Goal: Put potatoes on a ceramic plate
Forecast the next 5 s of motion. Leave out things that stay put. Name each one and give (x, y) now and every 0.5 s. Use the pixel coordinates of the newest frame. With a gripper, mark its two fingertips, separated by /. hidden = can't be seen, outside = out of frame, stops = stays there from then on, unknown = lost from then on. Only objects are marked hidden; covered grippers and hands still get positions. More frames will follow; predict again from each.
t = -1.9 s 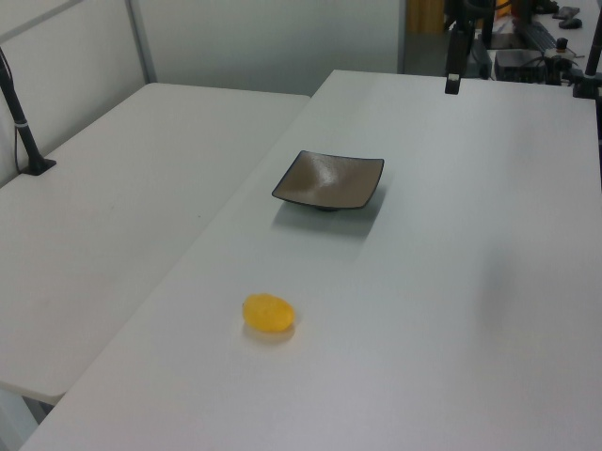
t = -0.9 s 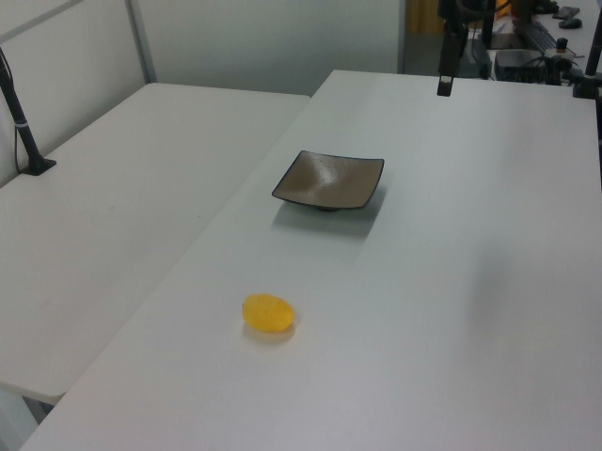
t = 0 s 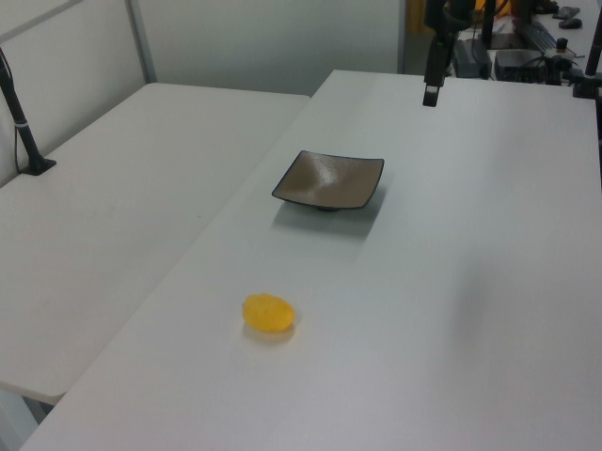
yellow potato: (268, 313) (268, 313) (268, 313) (268, 313) (268, 313) (268, 313) (268, 313) (268, 313) (267, 314) (260, 284) (293, 197)
gripper: (436, 88)/(429, 106) (404, 94)/(390, 111) (360, 125)/(340, 142) (314, 175)/(293, 193) (292, 228)/(274, 253) (285, 266)/(269, 295) (278, 291)/(262, 322) (275, 301)/(260, 333) (267, 307)/(257, 328) (260, 292)/(250, 313) (284, 187)/(270, 203)

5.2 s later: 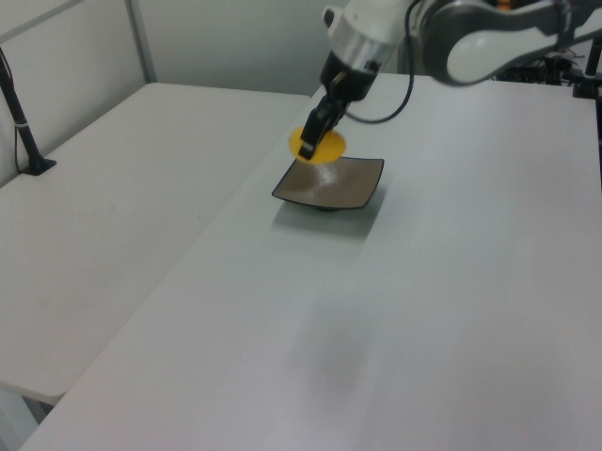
yellow potato: (317, 146) (384, 90) (388, 93) (369, 113) (344, 143) (334, 169) (333, 183) stops
gripper: (319, 142)/(305, 156) (382, 91)/(375, 104) (395, 88)/(392, 100) (368, 113)/(362, 125) (343, 142)/(336, 155) (333, 168)/(326, 181) (333, 175)/(325, 190) (339, 141)/(329, 160) (413, 78)/(404, 95) (475, 44)/(463, 60) (469, 56)/(457, 72)

